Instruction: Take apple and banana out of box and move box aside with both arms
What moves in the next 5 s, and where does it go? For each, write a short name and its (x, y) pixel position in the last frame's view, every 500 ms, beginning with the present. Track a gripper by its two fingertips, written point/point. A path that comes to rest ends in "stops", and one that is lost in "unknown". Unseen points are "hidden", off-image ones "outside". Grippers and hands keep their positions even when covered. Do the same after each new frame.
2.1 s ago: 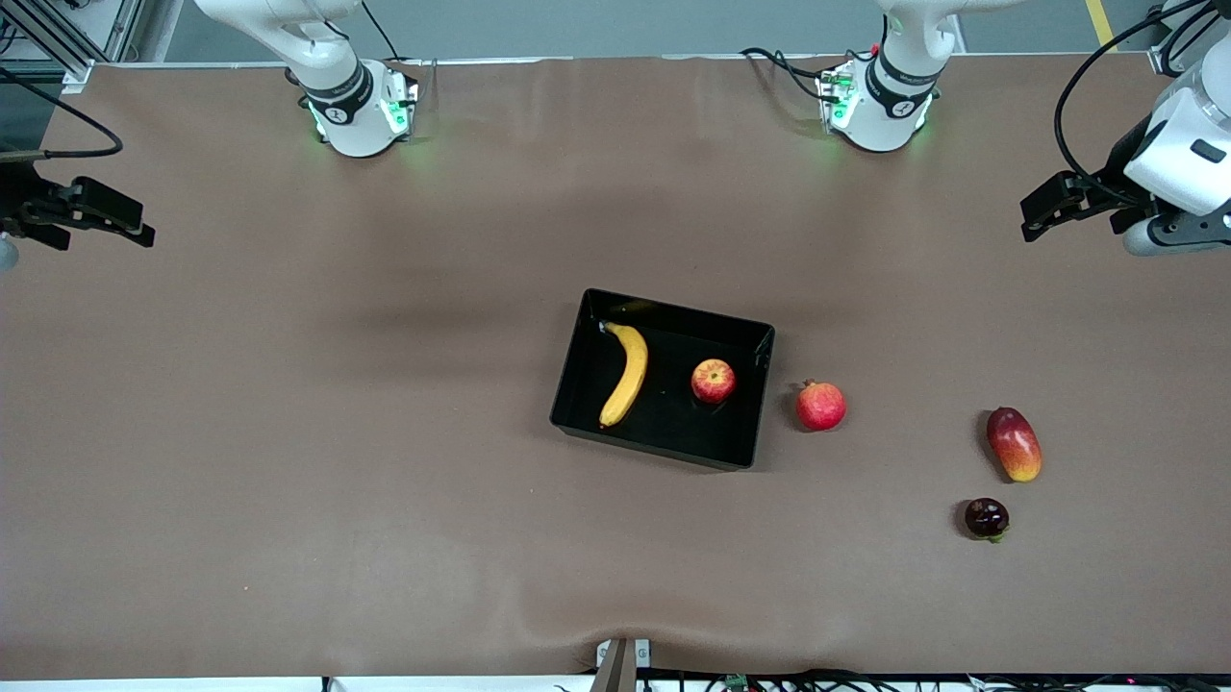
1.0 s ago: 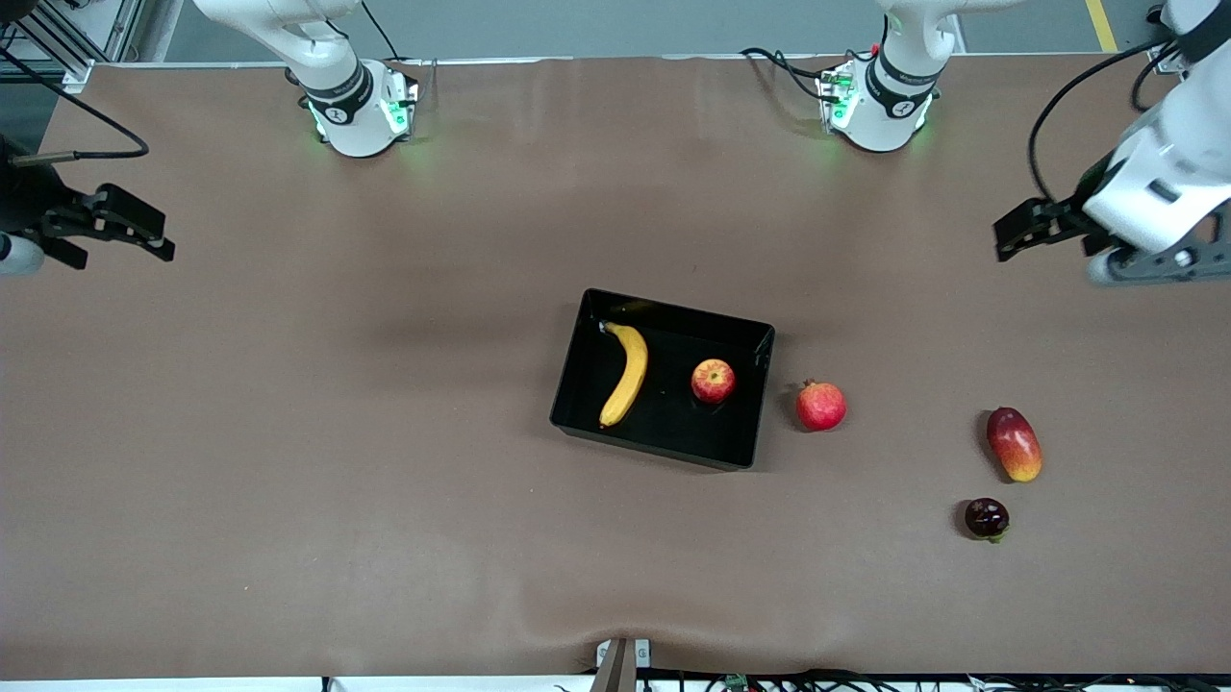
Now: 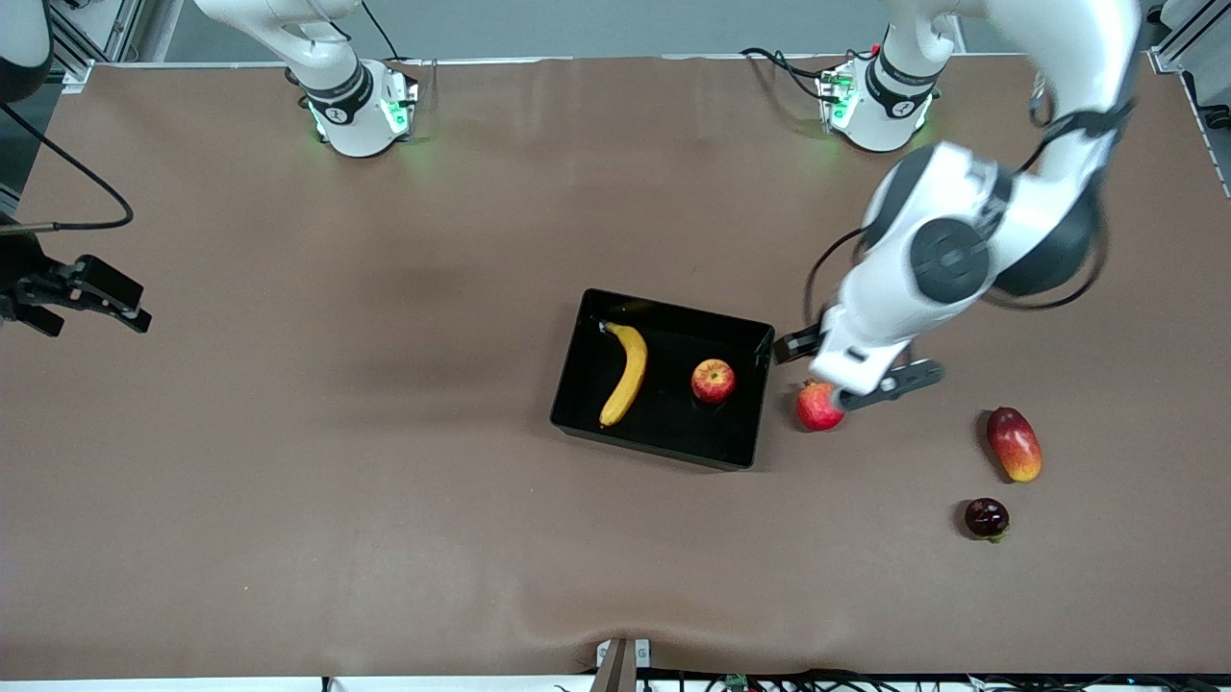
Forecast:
red-yellow apple: (714, 381) (714, 381) hidden hidden hidden (766, 390) (865, 400) (919, 401) (928, 396) stops
robot's left gripper: (784, 356)/(843, 337) (696, 396)/(742, 364) (687, 398)/(729, 367) (691, 399)/(732, 369) (695, 400)/(728, 377) (718, 409)/(758, 388) (854, 422)/(898, 404) (905, 416)/(943, 400) (914, 407)/(950, 392) (912, 409)/(953, 393) (877, 400)/(933, 386)
robot's right gripper: (63, 328)/(144, 325) (66, 344)/(146, 341) (67, 347)/(146, 344) (73, 352)/(152, 349) (73, 352)/(152, 349) (74, 352)/(153, 349) (73, 352)/(153, 349) (78, 352)/(157, 348) stops

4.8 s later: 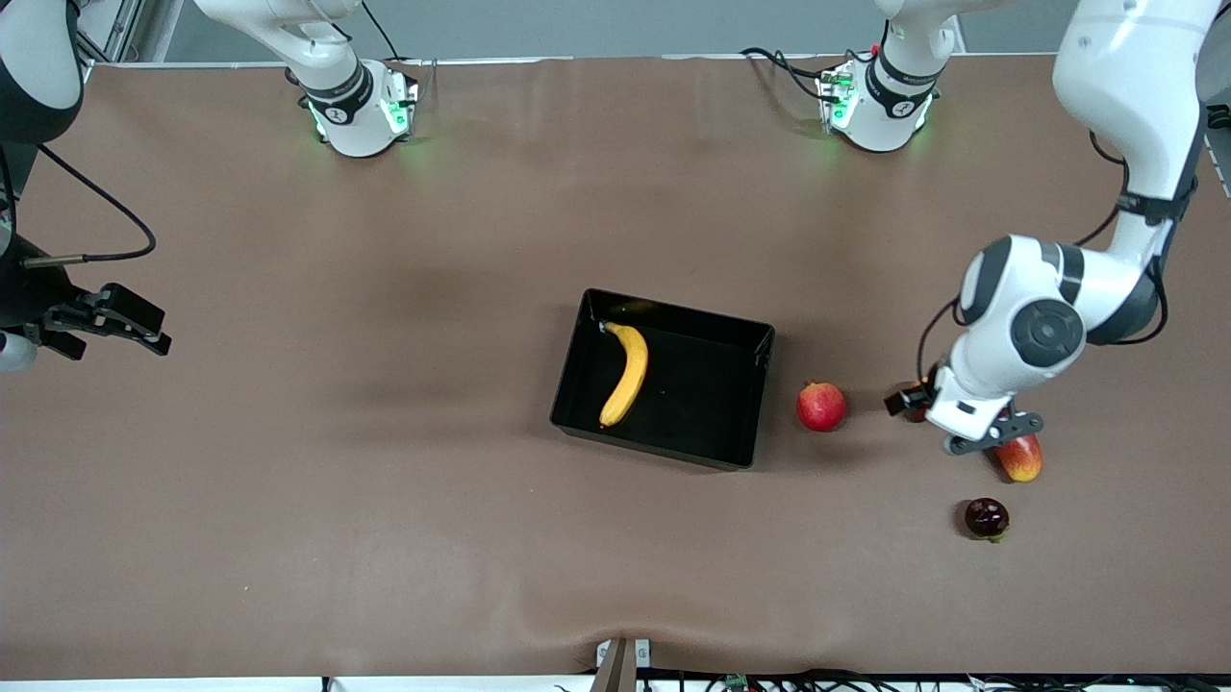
yellow banana: (629, 373) (629, 373) (629, 373) (629, 373) (629, 373) (629, 373) (629, 373) (625, 378) (629, 391) (654, 405) (758, 433)
robot's left gripper: (899, 409)/(951, 392) (783, 376)/(841, 368) (655, 366)/(712, 370) (625, 371)/(677, 376) (613, 372)/(663, 376) (600, 369)/(649, 373) (602, 370)/(642, 372) (616, 378)/(635, 378) (621, 392)/(641, 392) (643, 407)/(666, 404) (749, 434)/(772, 428)
robot's right gripper: (85, 352)/(164, 348) (87, 352)/(165, 348) (87, 352)/(166, 347) (89, 352)/(168, 347) (131, 350)/(209, 341) (123, 350)/(201, 342) (123, 350)/(201, 342) (123, 350)/(201, 342) (123, 350)/(201, 342) (123, 350)/(201, 342) (153, 356)/(229, 346)

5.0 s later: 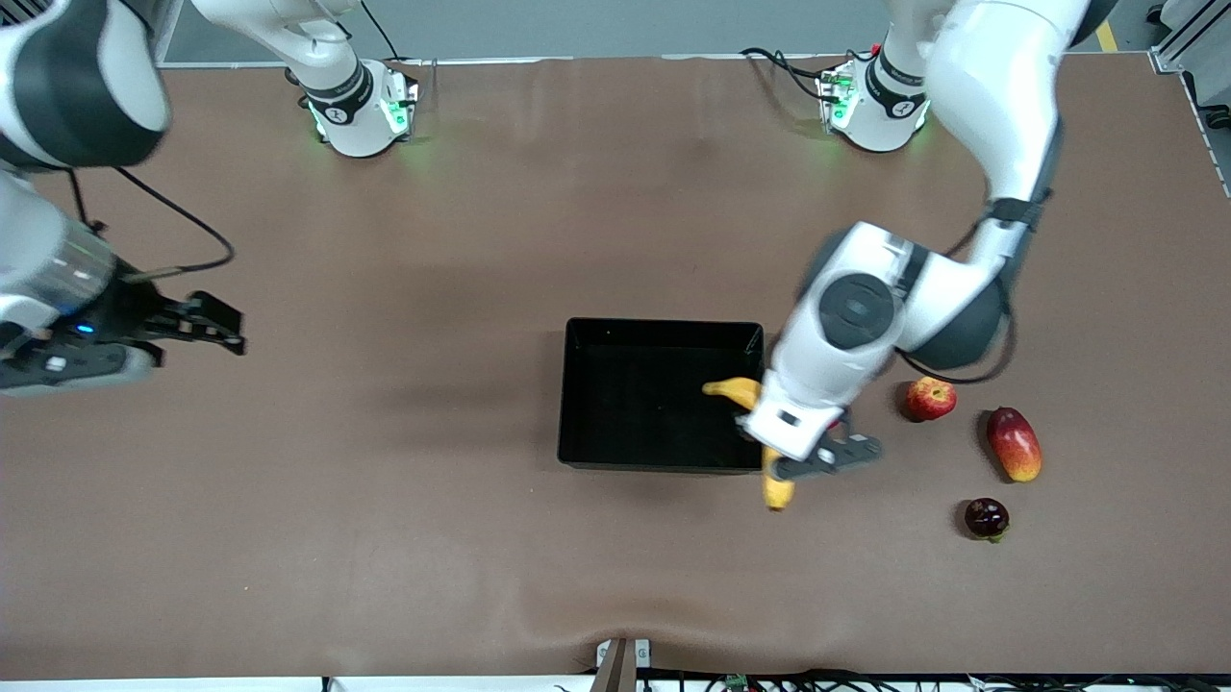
yellow banana: (766, 434) (853, 436) (921, 456) (902, 477) stops
black plastic box: (664, 394) (664, 394) (664, 394) (664, 394) (664, 394) (664, 394) (657, 395) (624, 413) (516, 430) (358, 426) (249, 416)
robot's left gripper: (757, 437)/(781, 431) (851, 439)/(875, 437) (916, 458)/(939, 458) (897, 480)/(919, 481) (890, 477)/(913, 478) (890, 469)/(946, 473) (946, 430)/(1016, 434) (996, 349)/(1075, 354) (1045, 287)/(1126, 291) (1062, 258)/(1144, 258) (1060, 247)/(1142, 245)
robot's right gripper: (160, 357)/(236, 347) (327, 394)/(394, 371) (393, 401)/(452, 376) (459, 402)/(511, 378) (516, 369)/(569, 356) (540, 376)/(591, 369) (550, 385)/(566, 384) (543, 402)/(545, 402) (425, 408)/(427, 408) (259, 400)/(261, 400) (161, 390)/(163, 390)

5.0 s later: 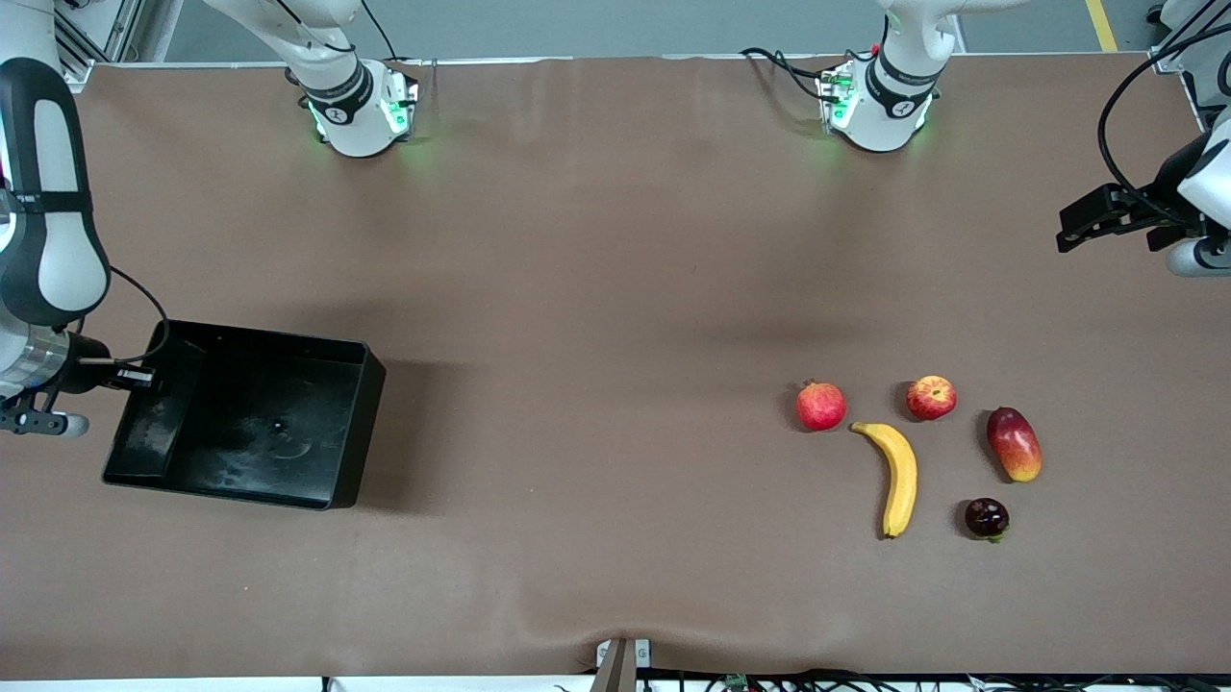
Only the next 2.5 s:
black plastic box: (248, 415) (262, 427) stops
robot's left gripper: (1061, 247)/(1144, 245) (1048, 241)/(1130, 238) (1039, 229)/(1121, 224) (1041, 217)/(1124, 211) stops
robot's right gripper: (163, 388)/(165, 388) (178, 404)/(180, 404) (142, 417)/(173, 414) (141, 400)/(199, 392) (94, 308)/(166, 310) (25, 239)/(108, 240)

